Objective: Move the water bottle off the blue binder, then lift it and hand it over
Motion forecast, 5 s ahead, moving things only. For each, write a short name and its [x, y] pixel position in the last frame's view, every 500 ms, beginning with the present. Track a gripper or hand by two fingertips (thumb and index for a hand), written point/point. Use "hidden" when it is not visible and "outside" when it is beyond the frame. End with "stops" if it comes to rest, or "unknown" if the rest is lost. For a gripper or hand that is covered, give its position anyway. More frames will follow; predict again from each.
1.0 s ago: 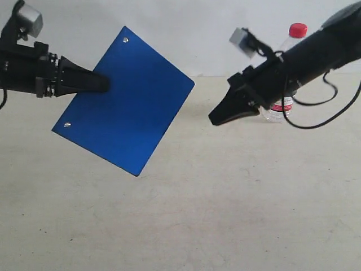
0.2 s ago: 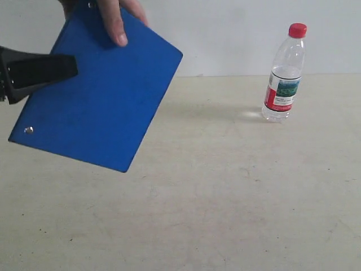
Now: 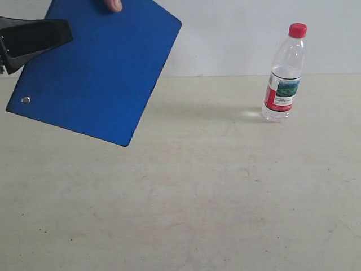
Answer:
blue binder: [96, 60] [131, 28] [183, 23] [176, 30] [186, 38] [187, 33] [179, 46] [167, 68] [153, 101] [159, 79] [176, 123]
human hand: [118, 10]/[142, 1] outside outside outside outside [135, 0]/[158, 43] [138, 10]/[160, 60] [134, 27]/[150, 85] [121, 53]/[124, 117] [121, 30]/[127, 97] [146, 82]/[146, 141]
robot's left gripper: [66, 31]/[71, 31] [31, 32]/[50, 35] outside outside outside outside stops

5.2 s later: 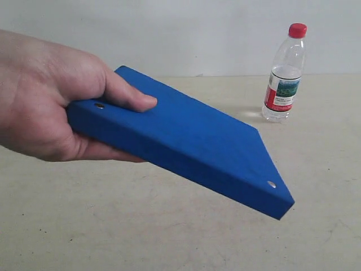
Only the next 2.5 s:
blue binder: [182, 141] [161, 123] [147, 115] [141, 120] [141, 128] [135, 134]
human hand: [156, 102]/[153, 159] [134, 76]/[130, 142] [120, 64]/[114, 135] [117, 71]/[109, 140] [119, 81]/[109, 148] [116, 88]/[106, 154]

